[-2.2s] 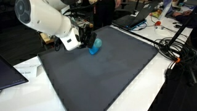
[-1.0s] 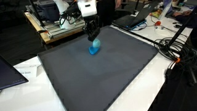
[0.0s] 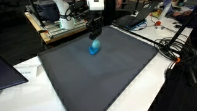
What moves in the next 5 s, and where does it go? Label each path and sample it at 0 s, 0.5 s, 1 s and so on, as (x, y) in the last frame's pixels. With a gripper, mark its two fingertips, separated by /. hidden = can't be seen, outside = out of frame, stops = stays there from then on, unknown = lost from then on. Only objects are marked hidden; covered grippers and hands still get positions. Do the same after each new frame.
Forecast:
teal spoon with black handle: (96, 43) (98, 42) (97, 39) (96, 39) (97, 40) (99, 40) (98, 41) (97, 41) (97, 42) (99, 43) (101, 44)
gripper: (93, 36)/(97, 33) (97, 33)/(101, 32) (98, 30)/(102, 31) (99, 29)/(101, 31) (102, 31)/(103, 34) (104, 31)/(105, 34) (106, 31)/(107, 34) (103, 32)/(105, 34) (102, 33)/(104, 34) (104, 33)/(106, 33) (106, 37)/(108, 35)

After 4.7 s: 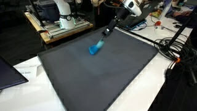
teal spoon with black handle: (100, 43) (101, 45) (100, 47) (102, 47) (99, 40) (98, 39) (97, 40) (97, 41) (97, 36) (97, 32) (97, 34)
gripper: (105, 34)/(107, 33) (105, 39)/(107, 36) (100, 43)/(104, 39) (101, 41)/(104, 37) (97, 32)/(100, 29) (94, 31)/(97, 28) (94, 32)/(97, 30) (93, 33)/(96, 31) (92, 28)/(96, 26) (93, 20)/(98, 18) (93, 22)/(98, 20)

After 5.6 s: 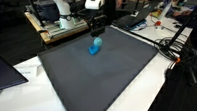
teal spoon with black handle: (98, 41) (95, 46) (94, 47) (93, 47) (93, 47) (92, 47) (92, 48) (92, 48) (92, 48) (93, 48) hidden
gripper: (94, 34)/(99, 32) (91, 39)/(97, 38) (90, 39)/(96, 38) (89, 39)/(95, 38) (88, 39)/(94, 38) (88, 41)/(93, 39) (87, 42)/(93, 40) (87, 43)/(92, 41) stops

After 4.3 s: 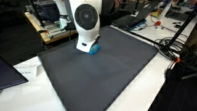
teal spoon with black handle: (93, 48) hidden hidden hidden hidden hidden hidden (94, 45) (96, 47) (97, 46) (98, 44)
gripper: (87, 44)/(92, 42) (87, 45)/(92, 42) (87, 44)/(92, 42) (87, 44)/(92, 42) (88, 46)/(93, 44) (89, 46)/(94, 44) (89, 45)/(94, 43) (90, 44)/(95, 42) (92, 45)/(97, 42) (93, 42)/(98, 39) (92, 39)/(98, 36)

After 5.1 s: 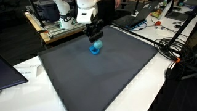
teal spoon with black handle: (98, 44) (97, 45) (95, 46) (94, 46) (94, 46) (93, 45) (93, 44) (95, 43) (96, 43) (98, 44) (99, 46)
gripper: (93, 39)/(98, 36) (93, 39)/(99, 37) (91, 39)/(97, 39) (91, 38)/(98, 39) (90, 37)/(96, 38) (90, 36)/(96, 38) (93, 35)/(99, 37) (98, 33)/(103, 36) (101, 34)/(105, 38) (104, 36)/(107, 40) (107, 38)/(109, 42)

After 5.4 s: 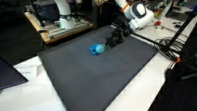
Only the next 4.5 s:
teal spoon with black handle: (101, 48) (100, 47) (100, 46) (99, 45) (94, 44) (94, 46) (95, 46) (96, 47) (96, 48) (97, 50)
gripper: (108, 40)/(110, 44) (108, 39)/(111, 42) (104, 37)/(108, 40) (102, 36)/(108, 39) (94, 36)/(100, 37) (90, 38)/(97, 38) (91, 40)/(97, 39) (92, 40)/(98, 39) (90, 42)/(96, 40) (89, 44)/(95, 42)

